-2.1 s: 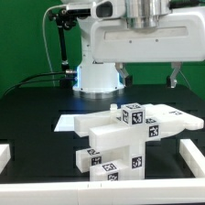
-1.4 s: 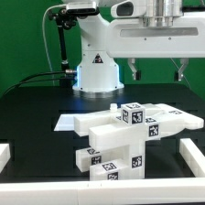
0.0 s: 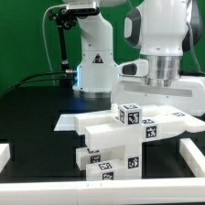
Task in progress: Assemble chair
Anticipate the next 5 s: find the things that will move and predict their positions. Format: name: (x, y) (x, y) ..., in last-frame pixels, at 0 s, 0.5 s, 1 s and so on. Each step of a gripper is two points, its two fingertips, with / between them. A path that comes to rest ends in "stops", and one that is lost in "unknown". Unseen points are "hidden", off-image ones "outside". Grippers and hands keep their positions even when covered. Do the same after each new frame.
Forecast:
white cube nut with markers: hidden hidden hidden hidden hidden (148, 90) (136, 73) (129, 72) (124, 80) (119, 89) (116, 96)
gripper: (141, 129)/(170, 132) (139, 127)/(168, 129) (142, 128)/(165, 130) (147, 128)/(159, 130) (147, 127)/(160, 129) (140, 86)/(153, 86) (125, 64)/(139, 63) (117, 71)/(132, 71) (115, 74)/(131, 74) (110, 85)/(126, 86) (109, 92)/(124, 92)

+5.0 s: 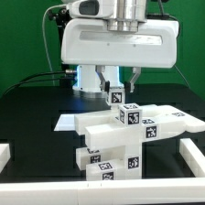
white cube nut with markers: (116, 96) (115, 100) (115, 100) (115, 100) stops
gripper: (109, 92)/(124, 92) (108, 96)/(124, 97) (106, 96)/(126, 97) (98, 96)/(133, 97) (98, 95)/(133, 96) (97, 95)/(133, 94) (103, 99)/(129, 98) (108, 99)/(123, 99) (107, 99)/(121, 100) (107, 99)/(121, 101) (96, 101)/(130, 101)

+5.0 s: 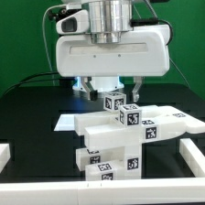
white cube nut with markers: (115, 102) (115, 102) (113, 102) (110, 101) (108, 103) (110, 103) stops
gripper: (96, 101)/(130, 101) (95, 102)/(130, 100) (105, 102)/(121, 101) (104, 101)/(117, 102) (99, 103)/(108, 105) (99, 102)/(112, 105) (94, 102)/(127, 103) (92, 105)/(128, 103) (101, 104)/(122, 104) (104, 104)/(119, 104) (105, 104)/(117, 106)

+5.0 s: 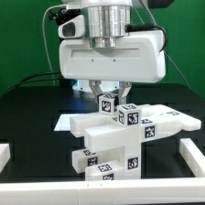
gripper: (105, 104)/(117, 106) (109, 103)/(117, 106) (99, 103)/(127, 105) (97, 105)/(130, 105) (107, 104)/(121, 105) (107, 104)/(117, 106) (107, 104)/(116, 107) (97, 105)/(129, 106) (94, 108)/(129, 107) (102, 107)/(121, 106) (105, 106)/(119, 107)

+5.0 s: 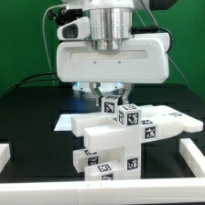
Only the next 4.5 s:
white cube nut with markers: (111, 105) (110, 105) (111, 105) (111, 105) (111, 105) (111, 105) (113, 105) (111, 105) (111, 105) (116, 105)
gripper: (105, 106)/(119, 107) (106, 105)/(115, 108) (103, 105)/(121, 109) (94, 107)/(128, 107) (96, 107)/(131, 105) (104, 106)/(123, 106) (106, 106)/(121, 107) (105, 106)/(116, 108) (109, 106)/(115, 108) (114, 105)/(116, 109)

